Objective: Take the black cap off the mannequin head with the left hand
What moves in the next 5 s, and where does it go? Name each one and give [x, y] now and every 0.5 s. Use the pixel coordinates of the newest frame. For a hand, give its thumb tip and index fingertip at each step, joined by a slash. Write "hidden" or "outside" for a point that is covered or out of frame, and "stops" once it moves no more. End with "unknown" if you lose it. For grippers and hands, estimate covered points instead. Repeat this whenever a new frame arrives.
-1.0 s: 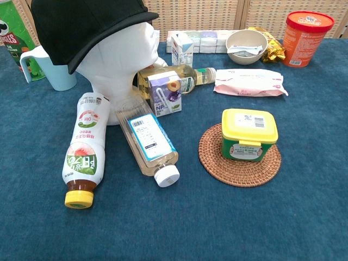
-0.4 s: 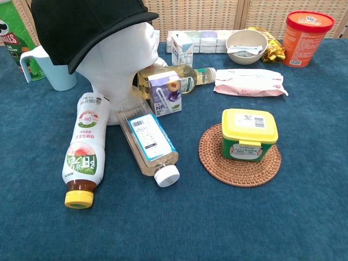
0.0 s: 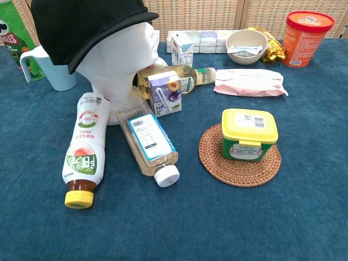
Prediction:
black cap: [87, 23] [87, 23] [87, 23] [88, 22] [87, 12] [83, 7] [75, 2] hidden hidden hidden [19, 12]
white tea bottle with yellow lid: [86, 147] [86, 147] [86, 147] [86, 147] [85, 147] [85, 147] [84, 147] [83, 148] [73, 150] [27, 155] [1, 153]
left robot hand: outside [88, 102]/[61, 13] [106, 86]/[82, 8] [96, 60]/[70, 23] [84, 39]/[66, 22] [72, 21]/[57, 12] [54, 4]/[41, 2] outside outside outside outside

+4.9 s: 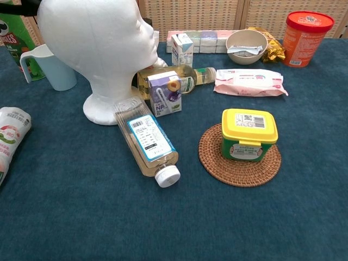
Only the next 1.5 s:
black cap: [19, 2] [19, 50] [16, 62] [19, 83]

